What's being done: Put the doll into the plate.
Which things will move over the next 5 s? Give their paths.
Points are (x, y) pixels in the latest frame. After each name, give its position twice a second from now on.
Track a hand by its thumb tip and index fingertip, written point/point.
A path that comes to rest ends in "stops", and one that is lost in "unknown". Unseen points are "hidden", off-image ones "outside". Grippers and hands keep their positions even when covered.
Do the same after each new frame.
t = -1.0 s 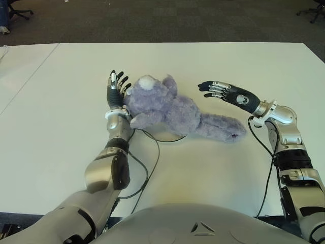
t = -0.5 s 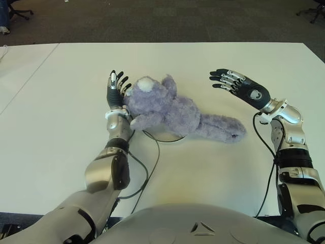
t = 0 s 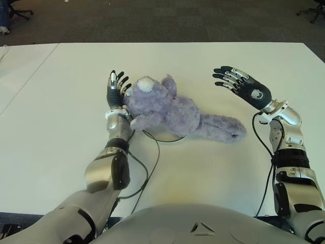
purple plush doll: (178, 112) (178, 112) (178, 112) (178, 112) (177, 112) (176, 113) (174, 113) (174, 115) (174, 115) stops
left robot hand: (113, 71)/(123, 73) (113, 71)/(123, 72) (113, 71)/(123, 72) (114, 71)/(124, 72) (114, 71)/(124, 72) (113, 71)/(124, 73) (114, 72)/(125, 73) (121, 73)/(128, 72) (129, 74)/(135, 73) (134, 76)/(139, 74) (134, 76)/(139, 75)
right robot hand: (228, 75)/(221, 68) (254, 68)/(241, 56) (268, 66)/(262, 54) (267, 70)/(269, 63) (255, 75)/(261, 69) (238, 78)/(247, 72) (223, 81)/(235, 73) (218, 83)/(231, 74) (216, 85)/(231, 75) (213, 86)/(229, 75) (207, 89)/(226, 74)

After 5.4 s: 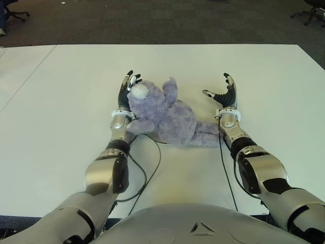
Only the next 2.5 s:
right robot hand: (203, 91)/(224, 74) (201, 90)/(221, 75) (202, 89)/(220, 75) (205, 88)/(221, 75) (208, 87)/(222, 75) (209, 86)/(222, 75)

